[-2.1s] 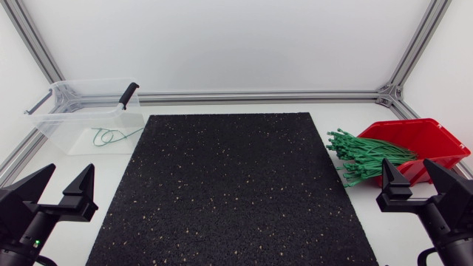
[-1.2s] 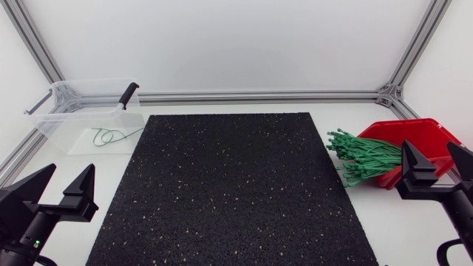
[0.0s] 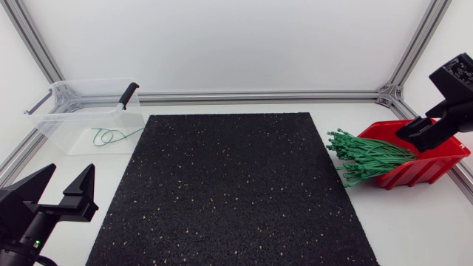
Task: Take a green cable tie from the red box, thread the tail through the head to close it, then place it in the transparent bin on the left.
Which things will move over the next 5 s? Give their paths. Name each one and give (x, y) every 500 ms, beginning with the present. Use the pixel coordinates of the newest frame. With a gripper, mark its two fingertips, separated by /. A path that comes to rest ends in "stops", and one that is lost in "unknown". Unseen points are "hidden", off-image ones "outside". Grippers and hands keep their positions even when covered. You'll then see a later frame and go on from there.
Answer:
green cable tie: (385, 158) (385, 158) (385, 158) (385, 158) (385, 158) (385, 158) (385, 158) (385, 159) (385, 160) (396, 149) (399, 124)
robot's right gripper: (392, 136)/(427, 115) (408, 163)/(418, 129) (421, 170)/(413, 132) (397, 179)/(391, 145) (384, 182)/(379, 154) (380, 176)/(377, 162) (370, 175)/(369, 164) (369, 172)/(368, 167) (369, 171)/(368, 170) (380, 150)/(379, 149) (378, 94)/(378, 93)

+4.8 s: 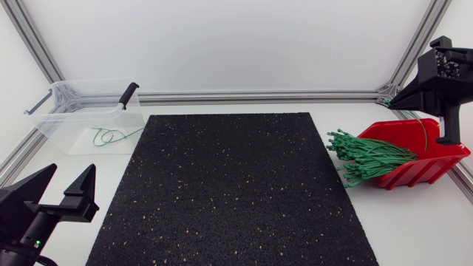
green cable tie: (412, 117) (379, 136) (305, 169) (295, 180) (276, 190) (252, 178) (244, 150) (244, 144) (242, 146) (239, 149) (237, 152)
robot's left gripper: (58, 165)/(99, 166) (59, 165)/(100, 166) (59, 165)/(100, 166) (58, 165)/(99, 166) (56, 165)/(97, 165) (55, 165)/(96, 165) (55, 165)/(96, 165) (59, 165)/(99, 166) (57, 127)/(94, 123) (120, 121)/(142, 123) (164, 116)/(166, 131)
robot's right gripper: (386, 109)/(386, 108) (348, 92)/(348, 92) (280, 120)/(280, 120) (267, 126)/(267, 126) (247, 137)/(247, 137) (212, 115)/(212, 115) (208, 62)/(208, 62) (208, 56)/(208, 56) (212, 65)/(212, 65) (216, 75)/(216, 75) (209, 83)/(209, 83)

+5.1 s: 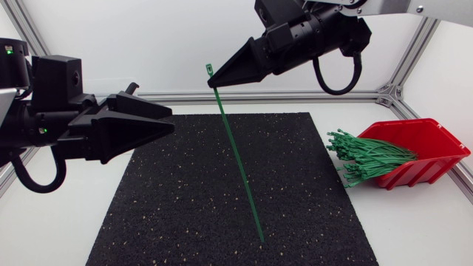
green cable tie: (236, 153) (231, 153) (226, 154) (220, 154) (220, 153) (219, 152) (220, 152) (222, 154) stops
robot's left gripper: (173, 113)/(174, 131) (195, 111)/(198, 126) (205, 108)/(208, 118) (209, 109)/(210, 113) (211, 110)/(211, 110) (211, 110)/(211, 110) (211, 110)/(211, 110) (214, 110)/(214, 110) stops
robot's right gripper: (205, 85)/(205, 85) (190, 87)/(190, 87) (187, 86)/(187, 86) (187, 85)/(187, 85) (188, 86)/(188, 86) (191, 88)/(194, 88) (224, 102)/(227, 101) (207, 138)/(210, 134) (203, 139)/(204, 137) (207, 133)/(208, 131) (208, 132)/(208, 132)

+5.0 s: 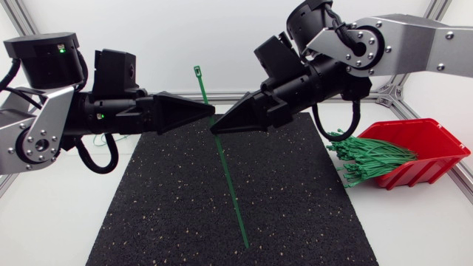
green cable tie: (223, 157) (228, 157) (229, 156) (229, 156) (229, 155) (230, 160) (229, 159) (229, 159) (225, 154) (216, 155) (205, 164)
robot's left gripper: (216, 112)/(216, 112) (216, 110)/(218, 113) (214, 93)/(216, 96) (215, 89)/(218, 90) (216, 87)/(218, 88) (217, 87)/(219, 87) (218, 87)/(219, 87) (220, 88)/(220, 88) (220, 87)/(220, 87) (209, 93)/(209, 93) (198, 104)/(198, 104)
robot's right gripper: (208, 132)/(208, 132) (213, 133)/(213, 133) (216, 132)/(216, 132) (218, 129)/(218, 129) (217, 128)/(217, 128) (218, 133)/(218, 133) (217, 132)/(217, 132) (217, 131)/(217, 131) (217, 131)/(217, 130) (229, 136)/(237, 127) (256, 171)/(268, 150)

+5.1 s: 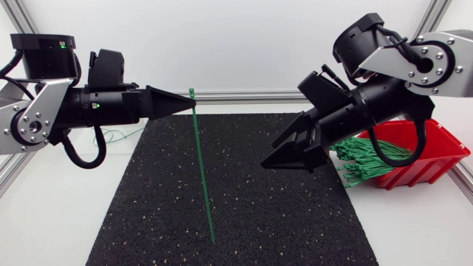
green cable tie: (202, 166) (205, 174) (209, 179) (211, 181) (213, 182) (213, 183) (211, 183) (208, 181) (209, 183) (211, 184) (219, 178)
robot's left gripper: (197, 105)/(197, 105) (203, 110)/(203, 110) (210, 112)/(210, 112) (216, 109)/(216, 109) (221, 113)/(221, 113) (218, 110)/(218, 110) (213, 108)/(213, 108) (212, 108)/(212, 108) (214, 117)/(214, 117) stops
robot's right gripper: (258, 168)/(270, 147) (263, 181)/(279, 153) (280, 161)/(295, 120) (263, 173)/(257, 128) (248, 198)/(225, 184) (236, 220)/(211, 217) (226, 229)/(202, 229) (219, 233)/(207, 234) (212, 236)/(202, 236) (207, 238)/(203, 239) (206, 238)/(204, 238)

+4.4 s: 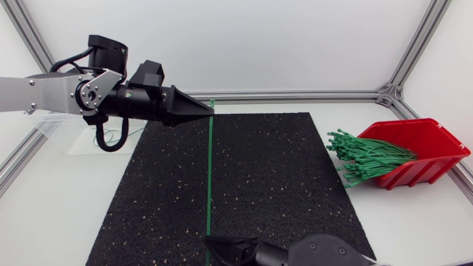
green cable tie: (209, 185) (217, 179) (225, 174) (226, 173) (221, 182) (219, 191) (222, 196) (220, 197) (215, 183) (206, 166) (204, 170)
robot's left gripper: (215, 115)/(215, 115) (215, 115)/(215, 115) (214, 115)/(214, 115) (215, 116)/(215, 116) (216, 114)/(216, 114) (215, 117)/(215, 117) (216, 130)/(216, 130) (229, 123)/(229, 123) (225, 113)/(225, 113) (216, 102)/(216, 102) (210, 107)/(210, 107)
robot's right gripper: (208, 238)/(202, 239) (206, 238)/(204, 238) (209, 216)/(209, 216) (221, 223)/(221, 223) (217, 232)/(217, 232) (208, 251)/(208, 251) (207, 256)/(207, 256) (191, 239)/(191, 239) (179, 225)/(179, 225) (172, 175)/(172, 175) (169, 196)/(169, 196)

